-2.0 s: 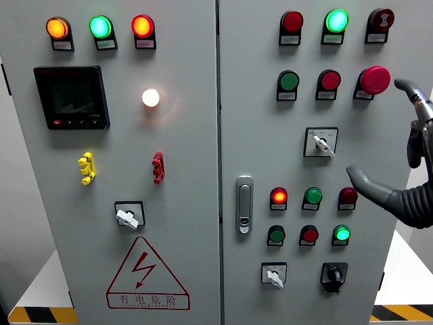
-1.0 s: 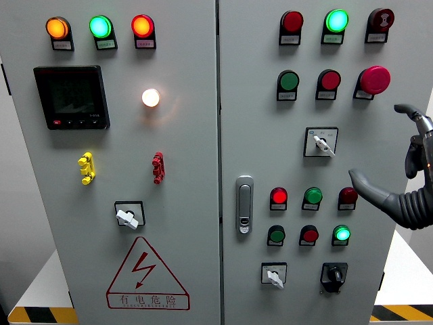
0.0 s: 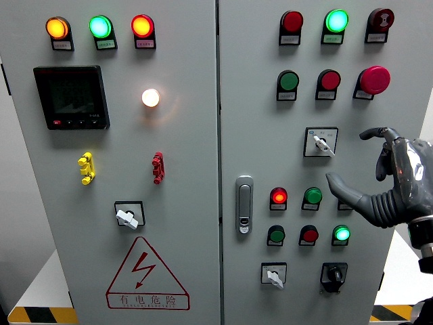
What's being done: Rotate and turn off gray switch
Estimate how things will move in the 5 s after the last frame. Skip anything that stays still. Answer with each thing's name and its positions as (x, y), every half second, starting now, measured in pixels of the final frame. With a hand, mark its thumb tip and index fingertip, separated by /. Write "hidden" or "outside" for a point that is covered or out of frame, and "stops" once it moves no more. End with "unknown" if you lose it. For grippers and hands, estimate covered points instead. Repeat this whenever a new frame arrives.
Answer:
gray five-fingered robot hand: (328, 175)/(361, 136) (318, 167)/(348, 139) (310, 164)/(340, 142) (309, 162)/(340, 145) (310, 158)/(340, 147) (308, 158)/(339, 150) (305, 154)/(337, 151) (306, 151)/(334, 152) (311, 147)/(335, 153) (313, 145)/(336, 154) (312, 143)/(333, 153)

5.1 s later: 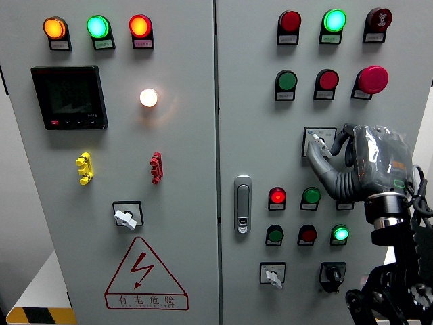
gray five-fingered robot hand: (311, 142)/(333, 153) (311, 143)/(329, 152) (309, 142)/(329, 151) (310, 142)/(329, 151) (314, 140)/(330, 154) (317, 138)/(331, 153) (321, 138)/(336, 147) (326, 149)/(344, 151) (334, 167)/(354, 144) (335, 184)/(368, 132) (331, 196)/(368, 133)

